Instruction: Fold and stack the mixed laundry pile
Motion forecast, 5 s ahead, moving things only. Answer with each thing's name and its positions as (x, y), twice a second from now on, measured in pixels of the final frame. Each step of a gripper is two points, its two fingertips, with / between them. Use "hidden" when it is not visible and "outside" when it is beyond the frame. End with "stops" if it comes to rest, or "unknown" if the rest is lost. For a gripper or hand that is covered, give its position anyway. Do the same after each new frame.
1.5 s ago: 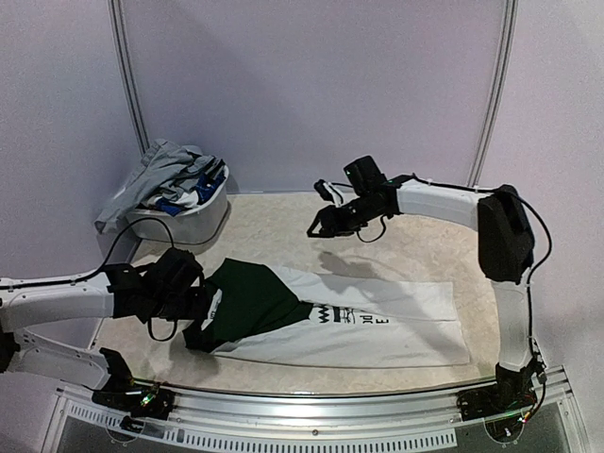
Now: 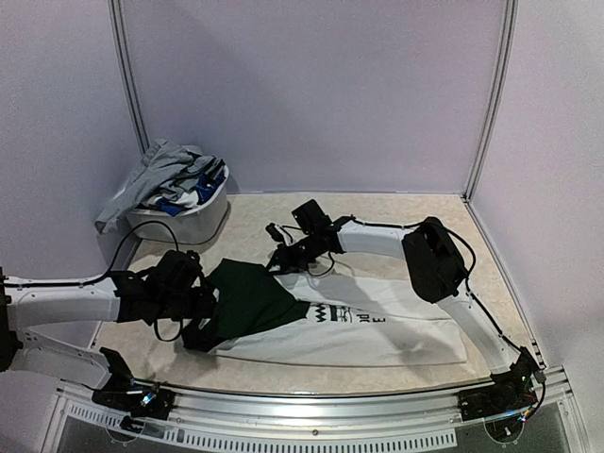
white and green T-shirt: (323, 316) (346, 296) (368, 277) (379, 267) (379, 267) (379, 267) (372, 271) (354, 277) (327, 285) (317, 294) (320, 295)
robot's left gripper: (199, 302)/(216, 302) (196, 300)/(215, 299) (201, 303)/(221, 303) (260, 306)/(281, 308) (347, 339)/(369, 343) (387, 343)/(403, 344) (393, 347)/(393, 347) (313, 341)/(313, 341) (254, 339)/(254, 339) (247, 359)/(247, 359) (261, 362)/(261, 362)
robot's right gripper: (267, 273)/(268, 273) (331, 225)/(332, 225) (383, 199)/(391, 210) (399, 180)/(420, 198) (428, 227)/(454, 245) (445, 217)/(471, 238) (445, 220)/(471, 241) (406, 235)/(432, 250) (374, 268)/(405, 275) (347, 333)/(381, 334) (336, 371)/(360, 372)

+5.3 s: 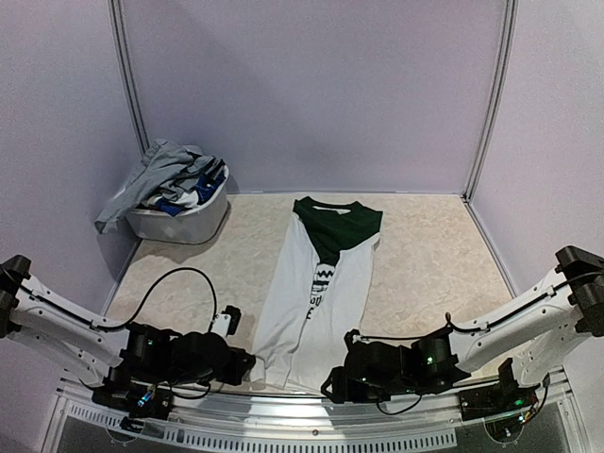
white and green T-shirt: (319, 295) (316, 296) (320, 297) (327, 294) (327, 278) (327, 267) (327, 263) stops
robot's left gripper: (254, 361)/(254, 361) (241, 358)/(241, 358) (260, 367)/(260, 367) (275, 358)/(275, 358) (277, 320)/(277, 320) (283, 294)/(283, 294) (290, 278)/(290, 278) (291, 269)/(291, 269) stops
robot's right gripper: (322, 390)/(346, 392) (336, 396)/(337, 396) (355, 390)/(356, 390) (366, 377)/(367, 377) (369, 331)/(370, 331) (374, 290)/(375, 290) (367, 270)/(367, 270) (367, 261)/(368, 262) (367, 261)/(367, 261) (364, 265)/(365, 265) (366, 267)/(370, 267)

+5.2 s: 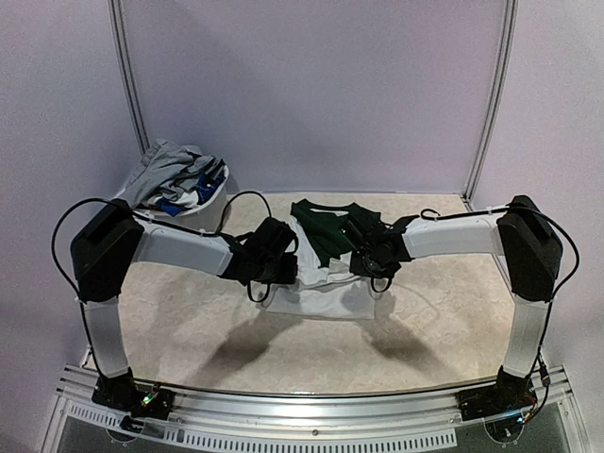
robot's left gripper: (289, 270)/(289, 270) (284, 259)/(289, 259) (252, 240)/(264, 239) (227, 250)/(252, 248) (222, 250)/(246, 248) (221, 249)/(245, 247) (230, 255)/(252, 253) (279, 257)/(296, 258) (292, 271)/(307, 273) (291, 278)/(306, 279) (275, 280)/(293, 281)
robot's right gripper: (365, 266)/(370, 267) (364, 248)/(375, 251) (323, 260)/(334, 260) (305, 296)/(315, 294) (312, 291)/(321, 290) (312, 270)/(321, 270) (314, 247)/(324, 247) (333, 243)/(339, 243) (329, 265)/(333, 265) (334, 258)/(338, 258) (334, 218)/(343, 219)

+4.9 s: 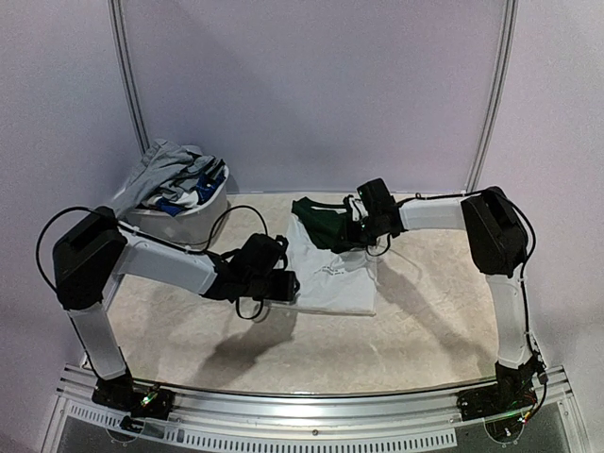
white and green T-shirt: (329, 259) (329, 259) (329, 259) (329, 259) (329, 259) (329, 259) (329, 259) (330, 260) (329, 264) (326, 272) (323, 274)
robot's left gripper: (284, 285)/(299, 286) (264, 270)/(284, 273) (256, 292)/(276, 297) (261, 300)/(278, 304) (262, 302)/(278, 306) (266, 303)/(281, 306) (279, 302)/(279, 302) (278, 303)/(278, 303) (277, 302)/(277, 302) (271, 301)/(271, 301) (260, 286)/(260, 286)
robot's right gripper: (335, 240)/(341, 241) (357, 217)/(375, 222) (367, 299)/(386, 303) (363, 307)/(379, 311) (366, 308)/(374, 311) (367, 310)/(370, 310) (367, 310)/(368, 310) (368, 309)/(368, 309) (368, 310)/(368, 310) (374, 308)/(374, 308) (380, 283)/(381, 283)

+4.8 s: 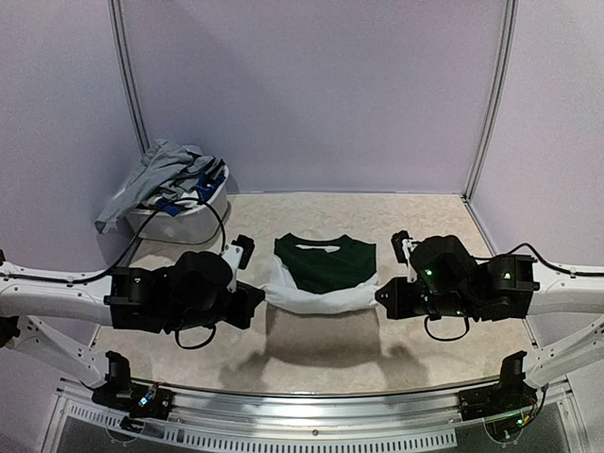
white and green T-shirt: (323, 276) (324, 270) (326, 259) (325, 249) (324, 254) (324, 254) (324, 254) (324, 254) (324, 254) (328, 253) (380, 233)
robot's left gripper: (263, 296)/(263, 296) (263, 263)/(263, 263) (271, 231)/(271, 231) (277, 214)/(277, 214) (279, 226)/(279, 226) (277, 231)/(280, 231) (253, 204)/(285, 204) (252, 237)/(283, 242) (259, 250)/(290, 256) (254, 258)/(285, 264) (243, 257)/(273, 262)
robot's right gripper: (377, 296)/(377, 296) (383, 261)/(383, 261) (383, 225)/(383, 225) (375, 210)/(375, 210) (368, 218)/(368, 218) (362, 221)/(372, 223) (357, 202)/(388, 208) (356, 237)/(383, 246) (360, 246)/(377, 254) (367, 251)/(367, 251) (412, 204)/(413, 204)

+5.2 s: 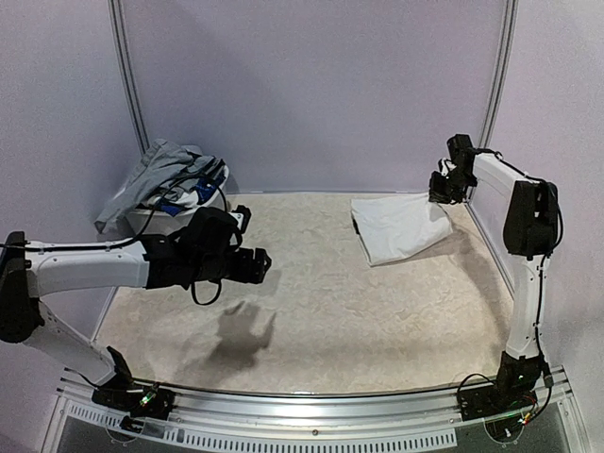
white and green T-shirt: (398, 226) (428, 220) (440, 218) stops
robot's left gripper: (241, 258)/(271, 263) (241, 259)/(270, 265) (243, 261)/(272, 267) (243, 261)/(272, 266) (227, 252)/(259, 257) (188, 223)/(227, 226) (153, 178)/(193, 173) (148, 150)/(178, 139) (153, 157)/(178, 147) (162, 158)/(175, 152) (169, 148)/(169, 148)
robot's right gripper: (431, 199)/(432, 199) (469, 197)/(469, 197) (465, 189)/(480, 194) (461, 158)/(478, 167) (405, 178)/(421, 189) (383, 174)/(406, 185) (392, 199)/(415, 210) (405, 218)/(426, 230) (408, 224)/(430, 235) (404, 230)/(427, 241) (404, 231)/(427, 242)

